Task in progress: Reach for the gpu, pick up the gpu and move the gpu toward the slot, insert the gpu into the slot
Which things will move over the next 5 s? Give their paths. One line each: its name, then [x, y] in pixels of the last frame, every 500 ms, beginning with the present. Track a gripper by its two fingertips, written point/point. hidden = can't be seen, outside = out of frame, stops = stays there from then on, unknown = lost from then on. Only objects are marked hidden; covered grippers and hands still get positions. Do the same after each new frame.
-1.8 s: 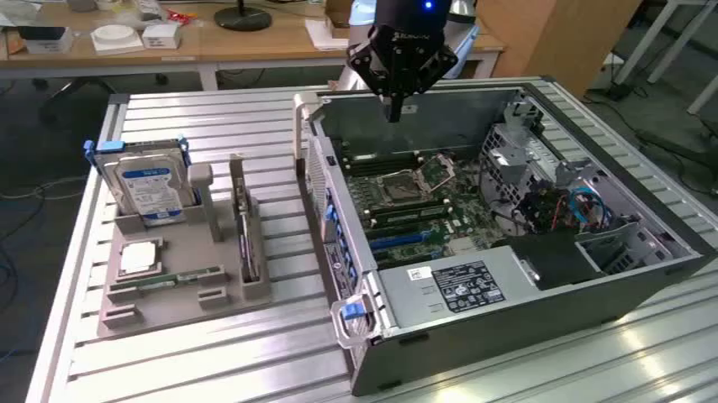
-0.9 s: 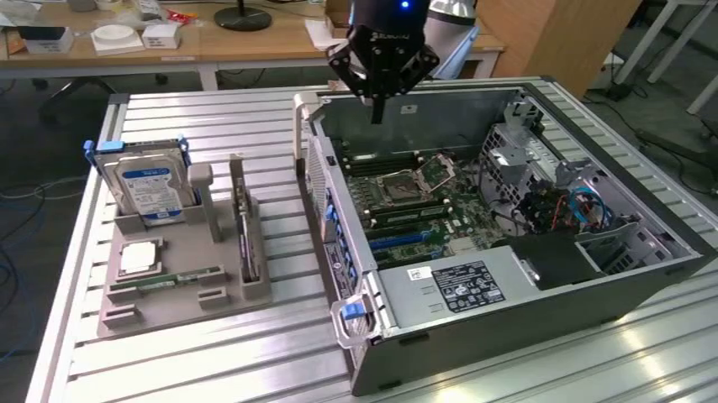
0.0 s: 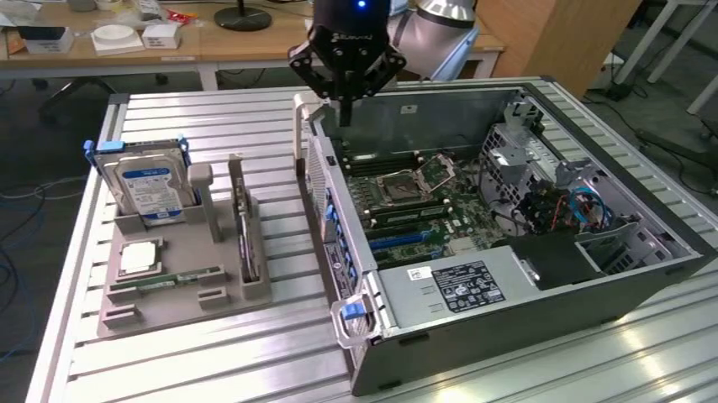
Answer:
gripper: [343, 124]/[343, 124] [326, 126]/[326, 126] [307, 128]/[307, 128] [289, 130]/[289, 130] [270, 132]/[269, 132] [250, 134]/[250, 134] [230, 137]/[230, 137] [221, 138]/[220, 138] [221, 138]/[220, 138] [227, 137]/[215, 138] [234, 136]/[206, 138]

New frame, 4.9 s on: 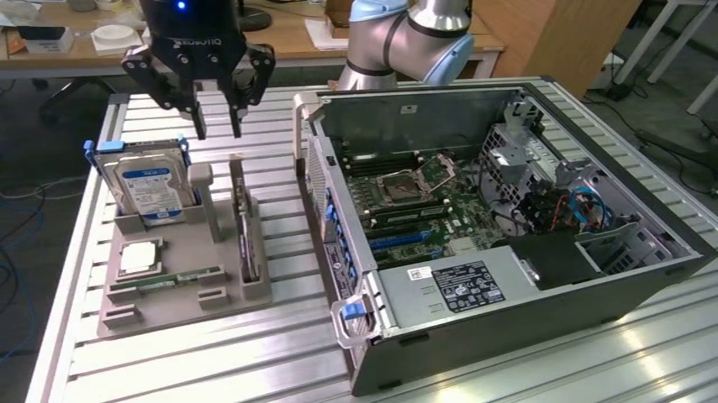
gripper: [232, 137]/[209, 138] [239, 137]/[199, 139] [238, 140]/[199, 144] [239, 150]/[200, 155] [240, 158]/[201, 164] [241, 164]/[203, 169] [242, 170]/[204, 176] [243, 177]/[206, 183] [245, 186]/[208, 192] [246, 192]/[209, 198] [250, 197]/[214, 203]

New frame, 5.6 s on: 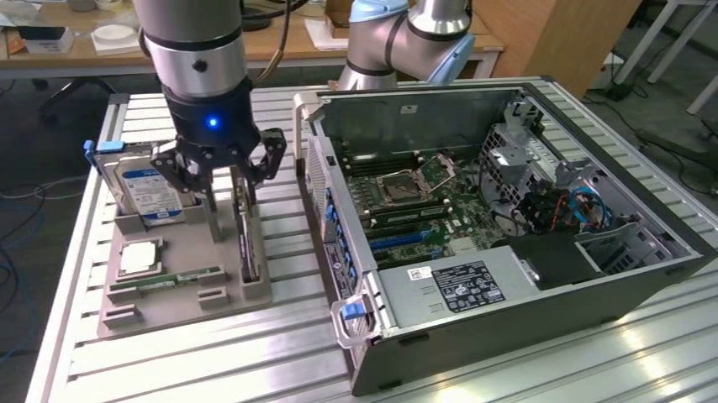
gripper: [251, 203]/[216, 209] [252, 208]/[217, 215] [253, 213]/[218, 219] [253, 216]/[219, 222] [254, 220]/[220, 227] [255, 224]/[222, 231] [255, 228]/[223, 235] [255, 230]/[223, 236] stops

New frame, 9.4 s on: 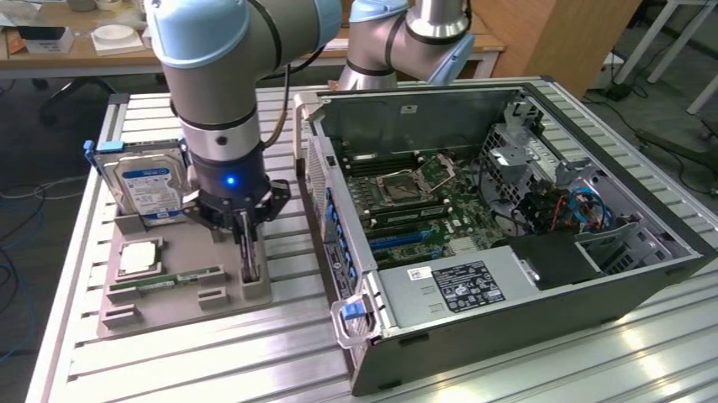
graphics card: [247, 238] [248, 238] [248, 238] [248, 238] [247, 237] [247, 235] [245, 228] [244, 222] [242, 217] [241, 212] [240, 209]
gripper: [253, 239]/[239, 241] [254, 239]/[239, 241] [254, 239]/[240, 241] [253, 239]/[241, 241] [253, 239]/[241, 241] [252, 235]/[240, 237] [251, 228]/[239, 230] [250, 222]/[237, 223] [249, 216]/[236, 218] [248, 210]/[235, 212] [247, 205]/[234, 207]

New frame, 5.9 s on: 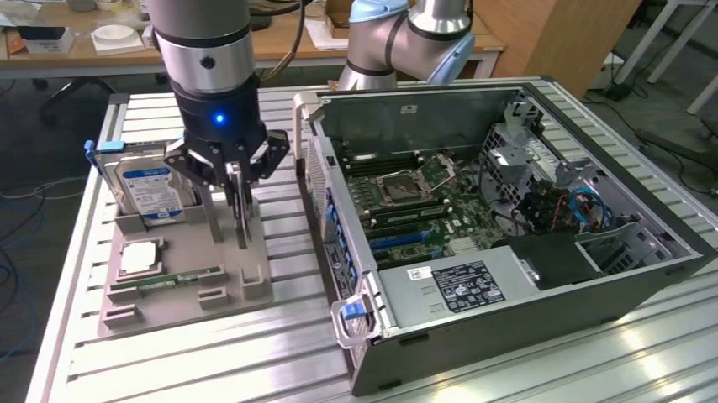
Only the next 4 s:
graphics card: [239, 203] [239, 202] [239, 201] [239, 199] [238, 196] [238, 193] [237, 189] [236, 184] [235, 178]
gripper: [247, 201]/[233, 203] [247, 199]/[233, 201] [246, 198]/[233, 200] [246, 196]/[232, 198] [246, 194]/[232, 196] [245, 190]/[231, 192] [244, 186]/[230, 188] [244, 182]/[230, 184] [243, 176]/[228, 178]

